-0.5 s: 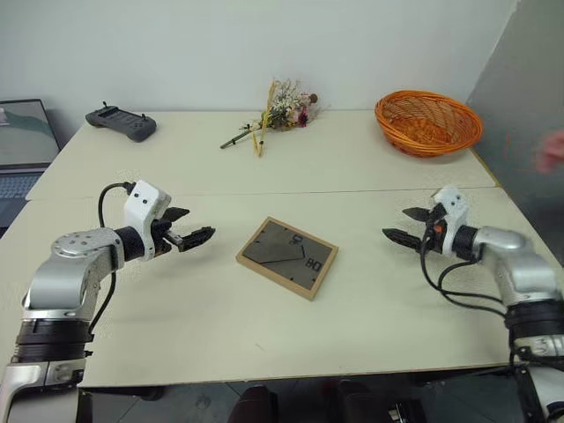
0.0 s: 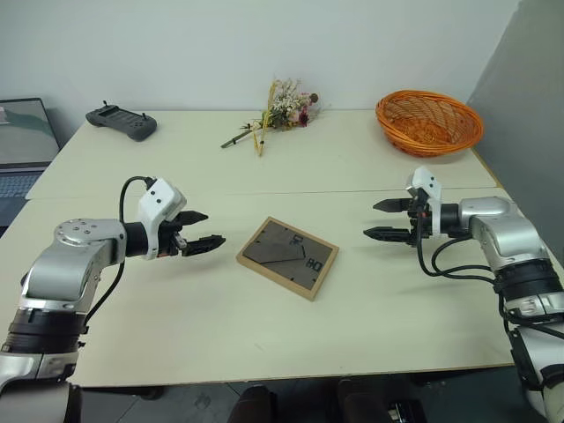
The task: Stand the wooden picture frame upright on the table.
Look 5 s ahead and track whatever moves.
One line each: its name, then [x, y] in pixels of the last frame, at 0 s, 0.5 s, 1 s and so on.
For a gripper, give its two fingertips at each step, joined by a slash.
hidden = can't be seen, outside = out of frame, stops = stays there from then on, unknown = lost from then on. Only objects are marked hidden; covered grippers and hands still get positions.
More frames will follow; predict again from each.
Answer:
wooden picture frame: [287, 257] [290, 258] [293, 260] [288, 258] [282, 258] [280, 260] [277, 262] [279, 258] [279, 249] [284, 215] [283, 214]
left gripper: [226, 240]/[209, 217] [240, 245]/[229, 231] [254, 251]/[249, 245] [252, 251]/[250, 248] [243, 256]/[240, 255] [256, 259]/[251, 264] [268, 263]/[263, 269] [270, 261]/[265, 266] [270, 253]/[266, 257] [277, 222]/[272, 227] [275, 221]/[271, 226]
right gripper: [363, 233]/[373, 207] [347, 243]/[353, 227] [331, 253]/[334, 247] [326, 254]/[327, 251] [327, 244]/[329, 242] [314, 247]/[315, 245] [306, 250]/[308, 247] [310, 247]/[312, 244] [320, 238]/[323, 230] [286, 210]/[301, 185] [268, 224]/[284, 191]

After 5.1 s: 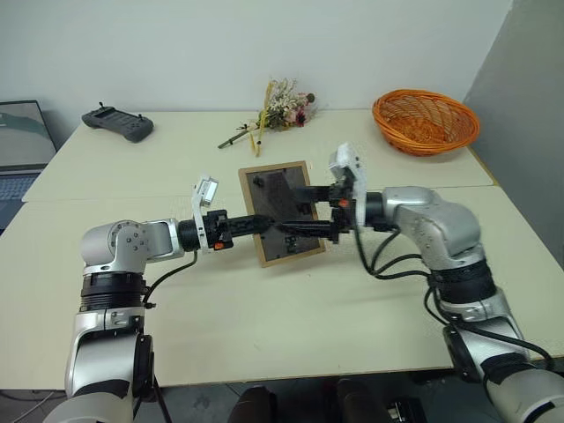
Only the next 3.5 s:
wooden picture frame: [282, 213] [286, 224] [290, 233] [296, 239] [304, 224] [308, 171] [290, 197] [293, 202]
left gripper: [274, 220]/[270, 226] [275, 226]/[270, 231] [276, 232]/[271, 237] [281, 238]/[276, 242] [278, 235]/[268, 237] [255, 229]/[228, 216] [259, 247]/[230, 227] [251, 251]/[221, 232]
right gripper: [274, 226]/[290, 190] [307, 228]/[314, 190] [328, 229]/[327, 192] [309, 226]/[300, 200] [313, 216]/[309, 203] [307, 199]/[312, 191] [290, 226]/[298, 217] [297, 241]/[305, 220]

